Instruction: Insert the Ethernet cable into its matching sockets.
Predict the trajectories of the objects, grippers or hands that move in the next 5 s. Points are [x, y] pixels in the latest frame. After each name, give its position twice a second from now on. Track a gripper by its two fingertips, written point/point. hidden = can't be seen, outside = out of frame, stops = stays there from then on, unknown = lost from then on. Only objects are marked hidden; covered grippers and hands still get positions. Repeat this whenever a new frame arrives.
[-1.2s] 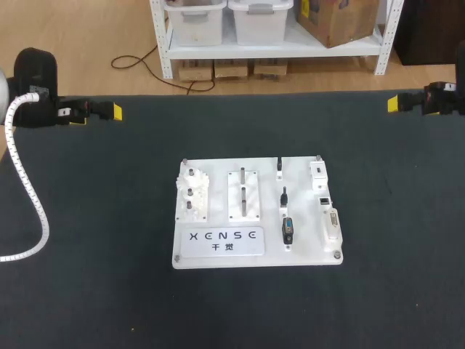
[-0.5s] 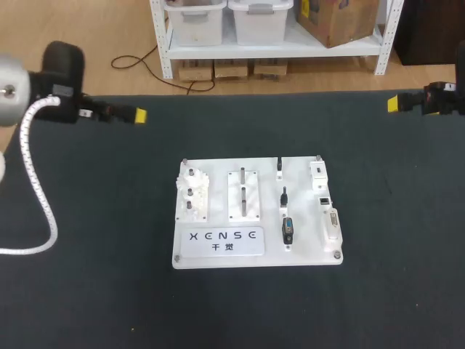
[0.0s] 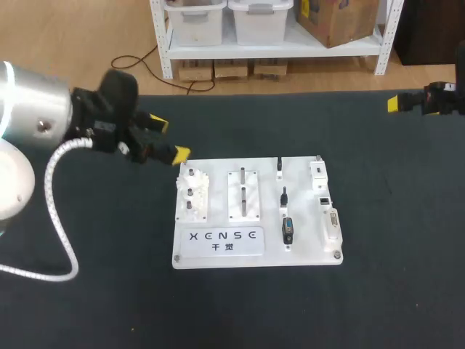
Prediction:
black Ethernet cable plug: [284, 198] [284, 198] [284, 198] [284, 198] [284, 198] [284, 198] [284, 198] [284, 198] [284, 198] [285, 197] [296, 194]
robot's left gripper: [165, 128]/[185, 155] [191, 151]/[199, 190] [201, 169]/[206, 206] [205, 168]/[208, 205] stops
robot's right gripper: [391, 108]/[422, 110] [391, 108]/[422, 110] [391, 108]/[422, 110] [391, 108]/[422, 110] [341, 115]/[374, 115] [292, 147]/[332, 147] [272, 181]/[314, 177] [267, 198]/[311, 193] [271, 199]/[306, 195] [282, 199]/[288, 198] [291, 191]/[297, 190]

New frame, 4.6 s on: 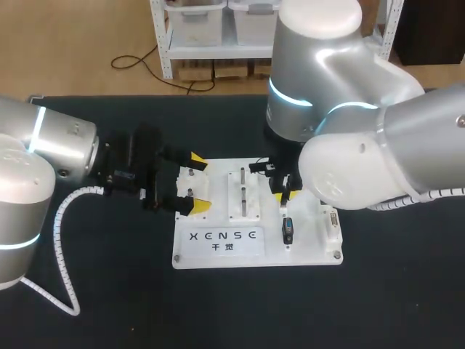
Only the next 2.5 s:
black Ethernet cable plug: [285, 196] [299, 194] [313, 191] [328, 189] stops
robot's right gripper: [282, 198]/[288, 197] [297, 188]/[303, 187] [320, 188]/[326, 187] [325, 191]/[331, 191] stops

